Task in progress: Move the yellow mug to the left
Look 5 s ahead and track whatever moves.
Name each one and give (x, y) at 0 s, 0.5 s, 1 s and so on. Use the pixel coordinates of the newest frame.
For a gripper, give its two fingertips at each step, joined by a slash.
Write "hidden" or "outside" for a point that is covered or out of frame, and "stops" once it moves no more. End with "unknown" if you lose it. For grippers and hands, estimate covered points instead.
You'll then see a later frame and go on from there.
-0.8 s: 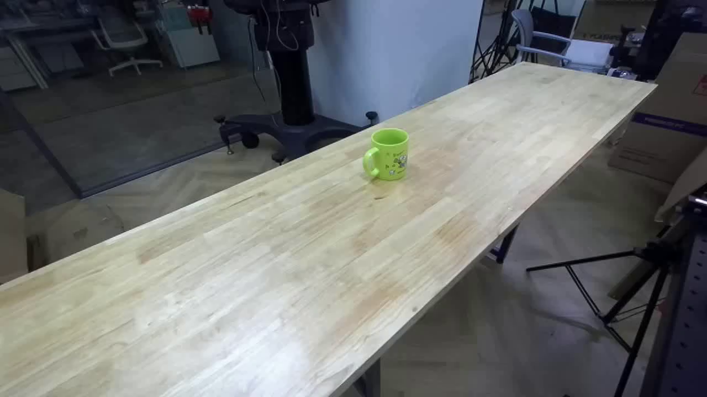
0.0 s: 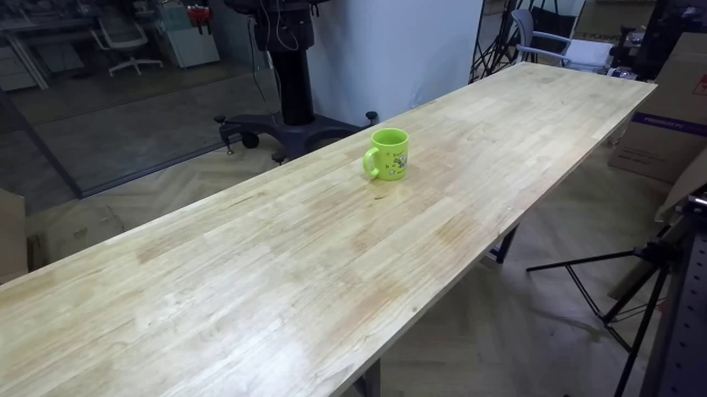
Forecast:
gripper: outside outside outside/(506, 6) (473, 33)/(452, 45) (473, 32)/(453, 46) (440, 63)/(419, 82) (421, 88)/(403, 108) (399, 101)/(389, 117) (397, 114)/(388, 130) (394, 135)/(385, 151) (395, 141)/(390, 158)

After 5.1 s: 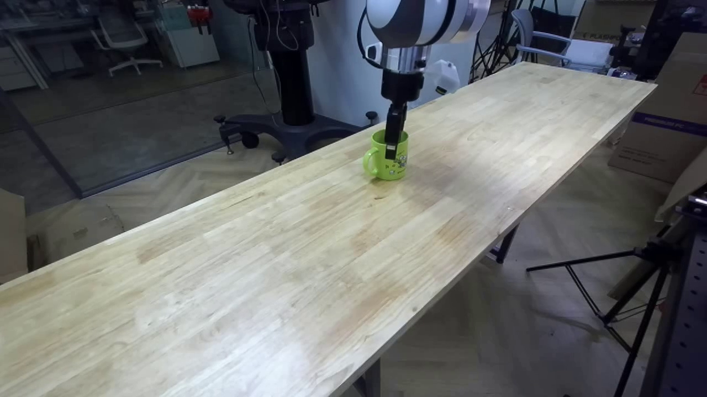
yellow-green mug: (388, 154) (391, 155) (390, 156) (385, 158) (381, 168) (377, 179) (394, 189) (410, 196) (414, 196) (419, 199) (431, 196)
gripper: (395, 142)/(391, 158) (395, 152)/(394, 160) (394, 155)/(394, 157) (387, 159)/(387, 161) (363, 172)/(363, 174) (371, 177)/(370, 179) (397, 188)/(395, 190) (412, 191)/(410, 192) (411, 192)/(408, 194) (423, 200)/(415, 205) (442, 194)/(422, 209)

